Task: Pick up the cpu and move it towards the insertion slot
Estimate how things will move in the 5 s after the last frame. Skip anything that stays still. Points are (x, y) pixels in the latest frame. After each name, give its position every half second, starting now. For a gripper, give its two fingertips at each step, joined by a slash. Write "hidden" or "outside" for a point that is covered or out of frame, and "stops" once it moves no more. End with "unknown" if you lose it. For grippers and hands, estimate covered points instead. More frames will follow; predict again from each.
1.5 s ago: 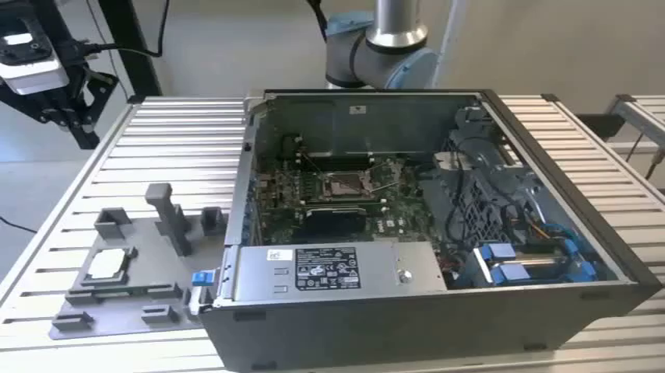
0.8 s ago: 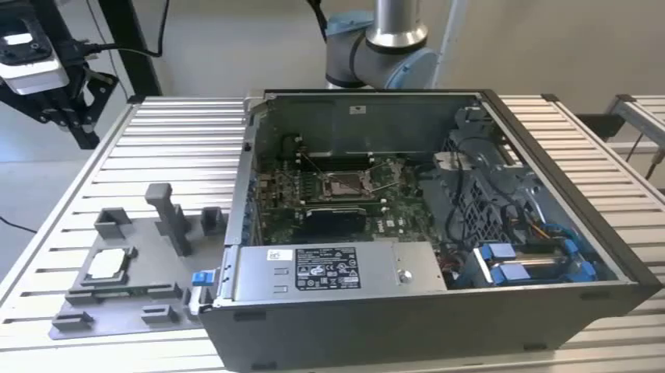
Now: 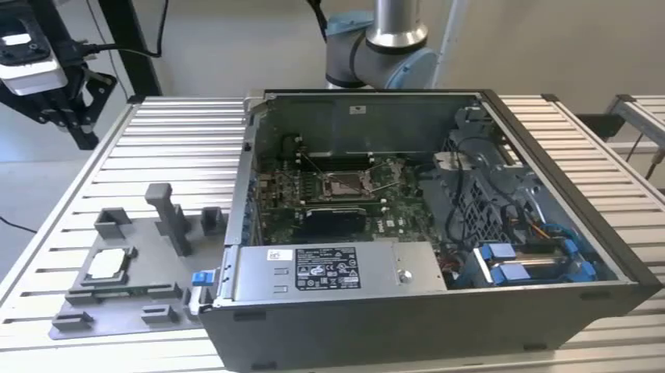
gripper: (89, 140)/(89, 140) (82, 149)/(82, 149) (72, 161)/(72, 161) (66, 163)/(66, 163) (65, 163)/(65, 163) (65, 163)/(65, 163) (65, 163)/(65, 163) (100, 155)/(19, 155) (101, 157)/(21, 157) (103, 162)/(24, 163) (102, 167)/(25, 169)

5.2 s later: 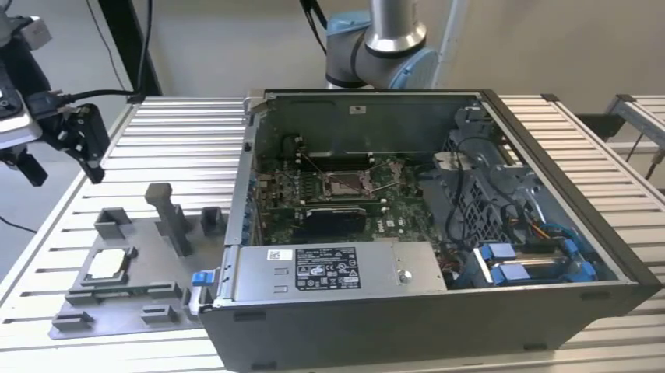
gripper: (103, 170)/(27, 171) (106, 175)/(30, 176) (108, 180)/(34, 182) (110, 185)/(37, 187) (112, 191)/(39, 194) (113, 197)/(42, 199) (115, 202)/(45, 205) (116, 209)/(46, 212) (117, 216)/(46, 220) (119, 220)/(48, 225) (120, 225)/(51, 230)

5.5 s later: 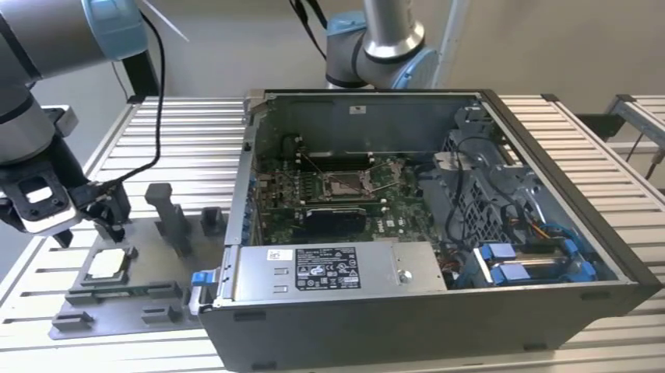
gripper: (121, 229)/(52, 235) (122, 234)/(54, 240) (124, 238)/(57, 244) (125, 241)/(59, 247) (126, 244)/(61, 250) (128, 247)/(63, 253) (129, 250)/(65, 256) stops

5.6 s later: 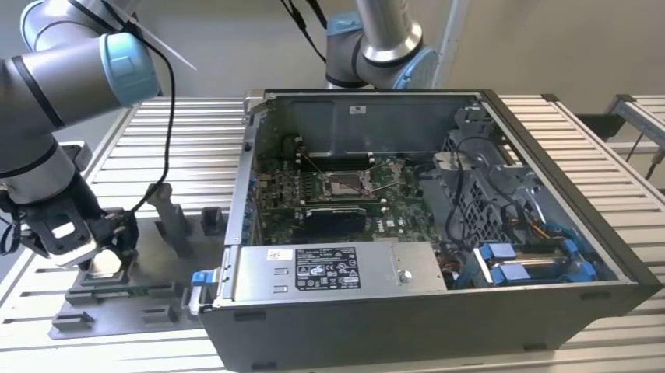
gripper: (130, 252)/(66, 258) (129, 251)/(66, 257) (101, 258)/(101, 258) stops

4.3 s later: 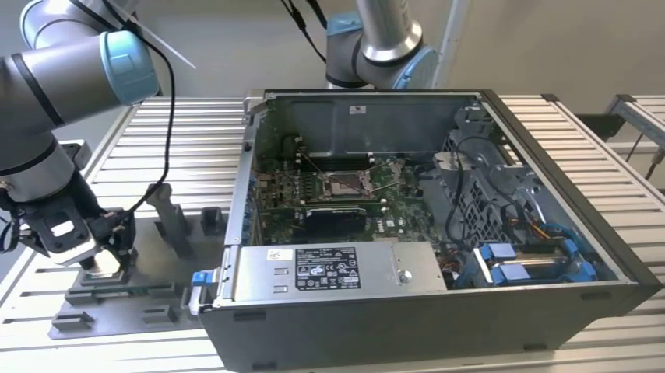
silver square CPU: (106, 263) (106, 263) (106, 263) (106, 263) (106, 263) (105, 263) (104, 261) (97, 252) (89, 242) (82, 232) (73, 222)
gripper: (102, 260)/(102, 260) (102, 260)/(102, 260) (131, 253)/(68, 259) (130, 252)/(66, 259) (130, 252)/(66, 259) (102, 260)/(102, 260) (102, 260)/(102, 260) (96, 251)/(96, 251) (90, 242)/(90, 242) (84, 233)/(84, 233) (77, 223)/(77, 223)

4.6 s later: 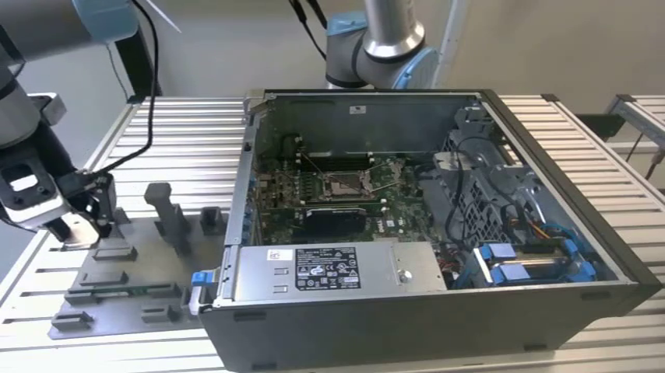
silver square CPU: (80, 230) (72, 220) (63, 211) (55, 201) (49, 193) (42, 185) (36, 177) (29, 169) (25, 164) (23, 162) (29, 162)
gripper: (82, 231)/(82, 231) (75, 221)/(75, 221) (68, 210)/(68, 210) (60, 198)/(60, 198) (51, 185)/(51, 185) (42, 172)/(42, 172) (39, 166)/(39, 166) (38, 166)/(38, 166) (34, 159)/(34, 159) stops

